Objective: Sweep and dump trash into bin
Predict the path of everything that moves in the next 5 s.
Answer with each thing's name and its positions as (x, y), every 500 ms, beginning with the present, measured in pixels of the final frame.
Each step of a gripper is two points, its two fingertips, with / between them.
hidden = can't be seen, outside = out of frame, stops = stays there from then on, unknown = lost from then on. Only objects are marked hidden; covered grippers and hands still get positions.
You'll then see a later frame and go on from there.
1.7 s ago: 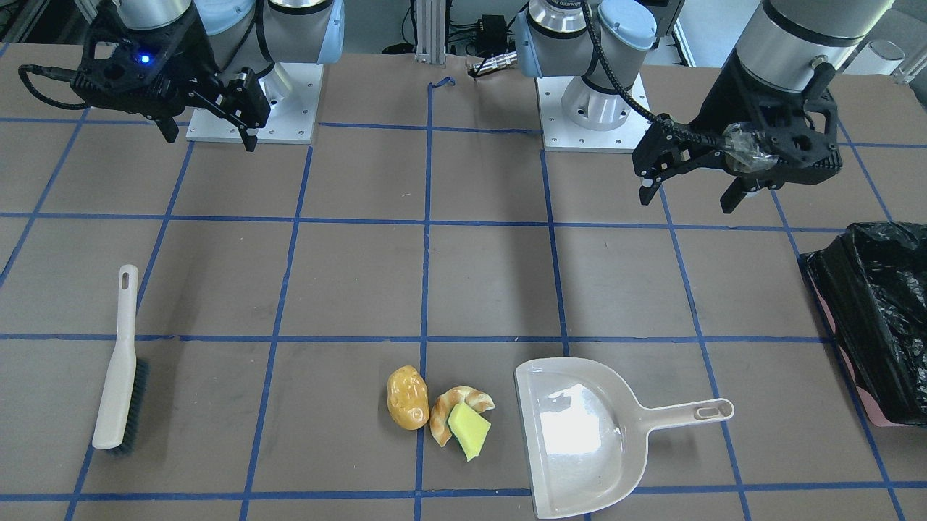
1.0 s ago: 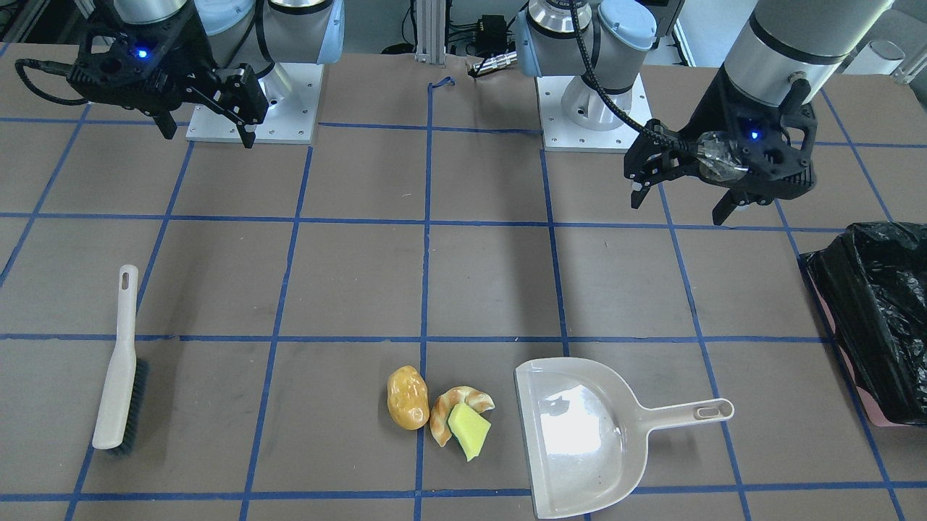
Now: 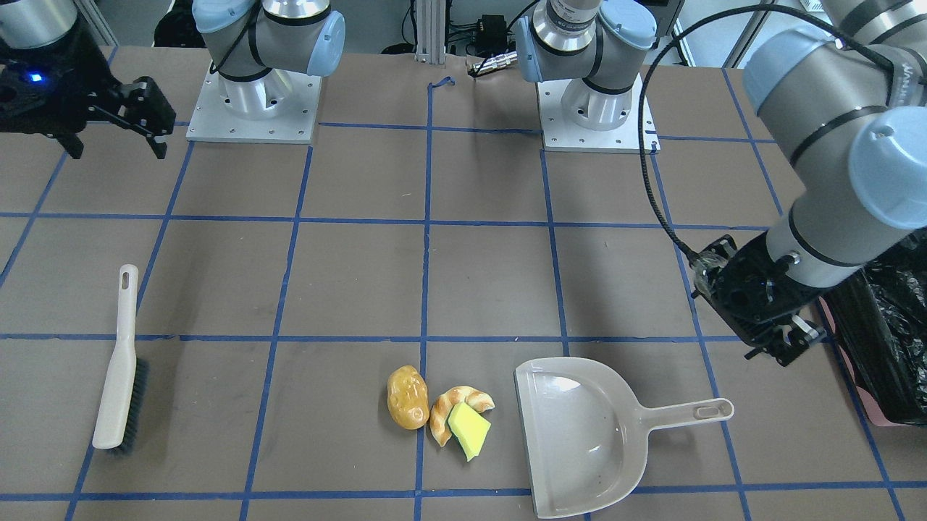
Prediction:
white hand brush: (120, 368) (120, 368) (120, 368) (120, 368) (120, 368) (120, 368) (120, 368) (119, 369) (119, 370) (174, 369) (248, 364)
robot's left gripper: (742, 350)/(692, 297) (753, 413)/(723, 352) (718, 436)/(699, 376) (708, 447)/(690, 388) (698, 448)/(681, 390) (687, 442)/(672, 387) (679, 425)/(672, 400) stops
robot's right gripper: (165, 155)/(87, 154) (127, 211)/(54, 214) (134, 256)/(66, 263) (143, 282)/(79, 294) (146, 296)/(86, 307) (148, 299)/(91, 309) (151, 300)/(98, 309) (143, 303)/(113, 308) (135, 307)/(119, 310) (171, 311)/(154, 314) (275, 300)/(259, 299)

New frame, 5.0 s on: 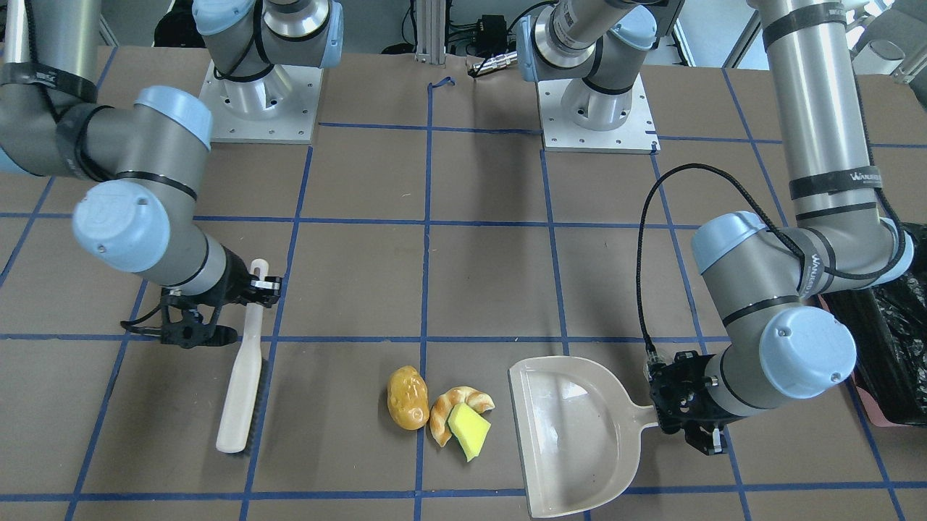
white hand brush: (245, 365) (299, 359) (353, 354) (402, 361) (446, 376) (489, 378) (532, 379) (516, 378) (467, 376) (376, 369) (235, 356)
white dustpan: (588, 433) (587, 433) (587, 433) (587, 433) (588, 433) (587, 433) (587, 433) (588, 434) (590, 435) (608, 435) (652, 433)
golden-brown potato: (407, 397) (408, 397) (408, 397) (429, 405) (471, 420) (512, 437) (554, 453) (572, 459) (576, 460) (598, 462) (650, 465)
curved croissant: (456, 408) (456, 408) (456, 408) (474, 412) (507, 419) (537, 417) (567, 415) (575, 413) (571, 411) (585, 411) (624, 413)
yellow-green sponge piece: (468, 430) (468, 430) (468, 430) (487, 429) (523, 426) (545, 411) (567, 395) (576, 390) (577, 390) (593, 392) (633, 392)
robot's left gripper: (673, 424)/(667, 403) (672, 424)/(667, 404) (672, 425)/(666, 404) (672, 425)/(667, 404) (674, 425)/(668, 404) (673, 425)/(668, 404) (673, 425)/(667, 404) (673, 425)/(667, 404) (675, 424)/(669, 404) (685, 426)/(678, 405) (733, 421)/(723, 400)
robot's right gripper: (269, 301)/(254, 300) (348, 282)/(333, 281) (386, 278)/(371, 276) (425, 287)/(411, 285) (471, 308)/(456, 305) (511, 317)/(496, 315) (549, 313)/(534, 311) (561, 304)/(545, 302) (523, 301)/(507, 299) (409, 289)/(392, 287) (268, 283)/(251, 283)

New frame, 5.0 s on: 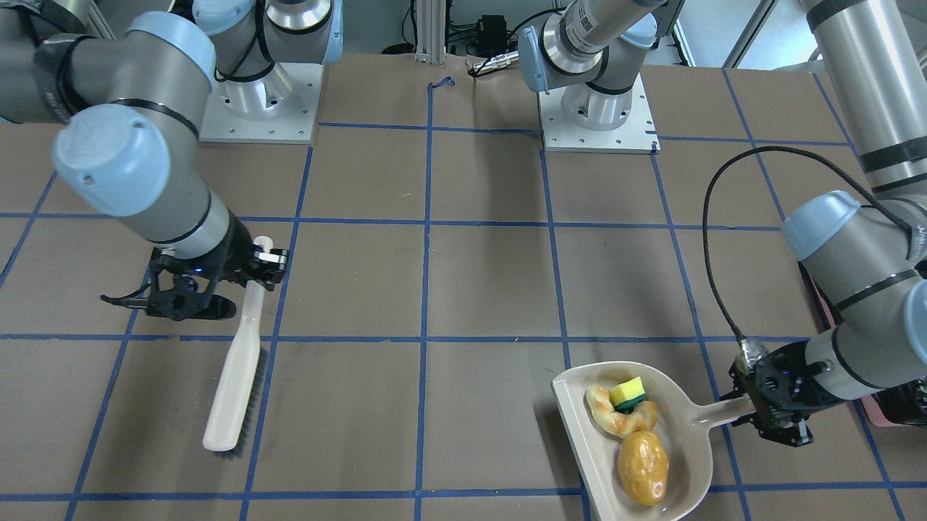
white hand brush: (239, 356) (175, 358) (116, 359) (113, 367) (110, 375) stops
white dustpan: (646, 434) (749, 418) (848, 398) (877, 340) (906, 282) (921, 250) (923, 243) hidden hidden hidden hidden
golden-brown potato: (643, 466) (761, 440) (871, 415) hidden hidden hidden hidden hidden (900, 335) (896, 327) (892, 320)
curved croissant: (618, 414) (711, 391) (801, 367) (852, 315) (903, 263) hidden hidden hidden hidden hidden (915, 333)
yellow-green sponge piece: (627, 394) (723, 367) (813, 343) hidden hidden hidden hidden hidden hidden hidden (903, 288)
robot's left gripper: (729, 422)/(720, 401) (810, 402)/(797, 381) outside/(913, 337) outside outside outside outside outside outside outside outside
robot's right gripper: (275, 284)/(257, 283) (178, 281)/(161, 281) (142, 292)/(126, 293) (139, 302)/(123, 302) (136, 312)/(120, 313) (134, 315)/(116, 315) (133, 301)/(74, 302) (105, 216)/(35, 216) (91, 194)/(18, 193) (112, 166)/(35, 164) (172, 144)/(91, 144)

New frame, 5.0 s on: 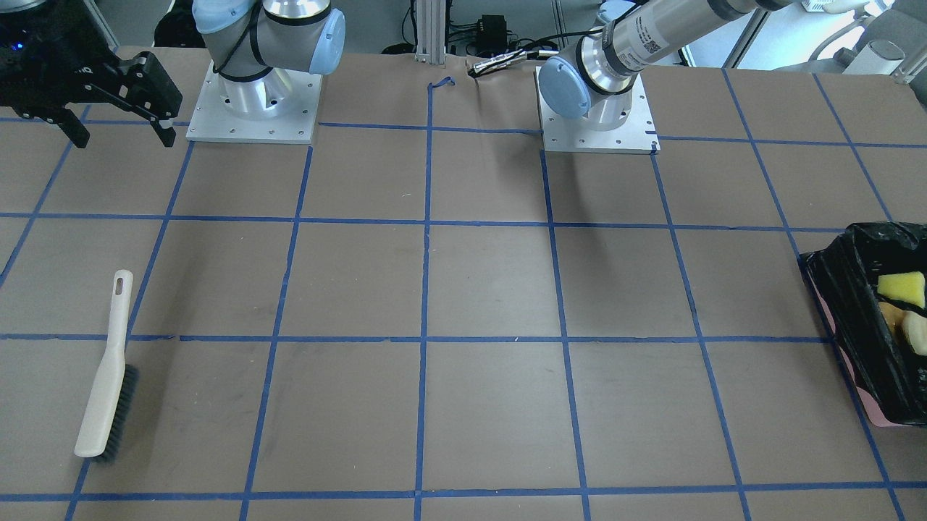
white dustpan: hidden hidden (920, 275) (865, 319) (809, 363) (752, 406) (656, 417) (626, 421) (621, 420) (616, 420) (612, 422)
robot's left gripper: outside outside outside outside outside (853, 401)/(843, 377) (747, 422)/(741, 399) (710, 432)/(706, 410) (709, 426)/(705, 404) stops
robot's right gripper: (170, 143)/(90, 143) (220, 152)/(143, 153) (243, 159)/(169, 162) (257, 181)/(185, 183) (250, 175)/(177, 173) (268, 160)/(193, 161) (267, 163)/(191, 165) (235, 168)/(159, 166) stops

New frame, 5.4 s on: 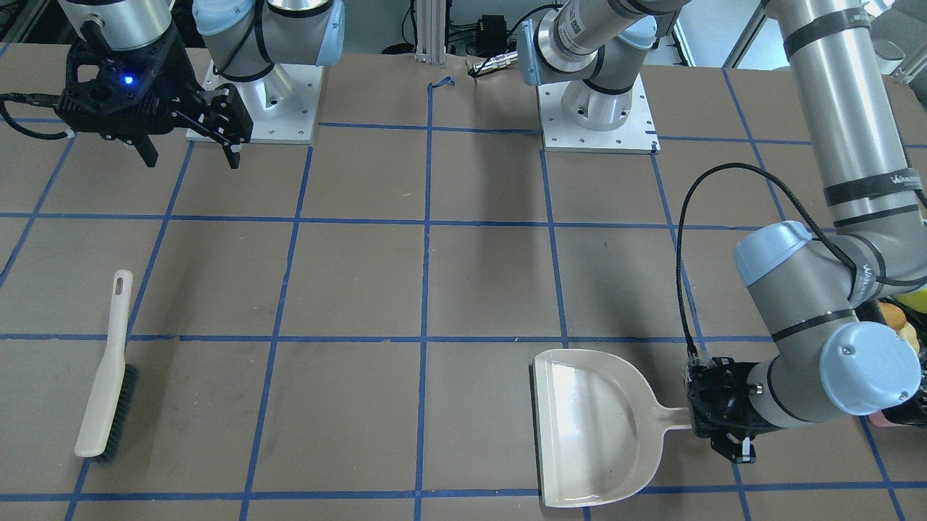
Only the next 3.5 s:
robot's left gripper: (697, 429)/(693, 408) (694, 428)/(689, 405) (709, 445)/(695, 387) (760, 408)/(735, 340) (773, 351)/(727, 285) (741, 294)/(673, 250) (717, 219)/(645, 200) (713, 200)/(642, 195)

